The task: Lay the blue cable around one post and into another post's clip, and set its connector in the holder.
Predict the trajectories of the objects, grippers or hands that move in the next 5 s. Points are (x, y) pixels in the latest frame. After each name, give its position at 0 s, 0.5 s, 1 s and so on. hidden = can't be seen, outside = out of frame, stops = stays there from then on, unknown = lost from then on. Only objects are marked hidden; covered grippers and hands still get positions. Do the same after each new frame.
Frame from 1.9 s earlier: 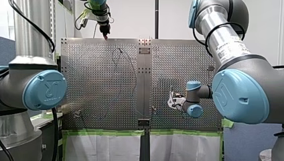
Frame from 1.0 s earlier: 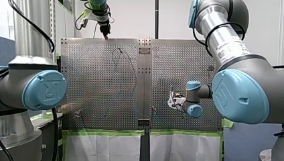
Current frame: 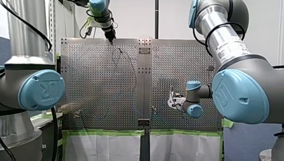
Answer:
robot's left gripper: (113, 39) (122, 54) (124, 73) (124, 91) (124, 111) (119, 125) (121, 125) (130, 122) (139, 123) (143, 114) (146, 117)
robot's right gripper: (178, 98) (178, 99) (178, 99) (177, 99) (173, 98) (169, 99) (168, 99) stops

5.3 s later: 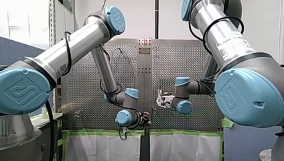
blue cable: (129, 95) (129, 95) (130, 95) (131, 97) (133, 98) (134, 98) stops
robot's left gripper: (148, 119) (146, 112) (147, 107) (144, 113) (140, 115) (146, 112) (147, 112) (145, 111) (145, 111) (144, 109) (143, 110)
robot's right gripper: (167, 97) (168, 98) (172, 99) (177, 107) (181, 111) (184, 109) (186, 109) (188, 109) (189, 109) stops

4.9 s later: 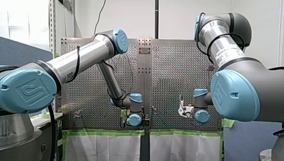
blue cable: (136, 99) (137, 99) (137, 99) (138, 99) (140, 98) (141, 98) stops
robot's left gripper: (142, 110) (143, 109) (144, 108) (144, 108) (146, 111) (150, 112) (151, 111) (152, 110) (153, 110) (153, 110) (150, 106)

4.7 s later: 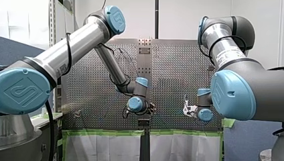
robot's left gripper: (152, 110) (147, 103) (139, 97) (133, 87) (124, 72) (121, 64) (117, 64) (116, 62) (113, 60) (112, 56) (111, 54)

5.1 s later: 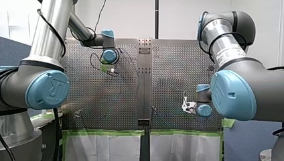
blue cable: (141, 99) (141, 99) (142, 99) (143, 99) (147, 98) (150, 96) (151, 97) stops
robot's left gripper: (111, 54) (113, 59) (114, 59) (114, 60) (115, 60) (116, 60) stops
robot's right gripper: (194, 106) (195, 102) (193, 92) (194, 79) (200, 67) (211, 57) (216, 68) (213, 65) (213, 70) stops

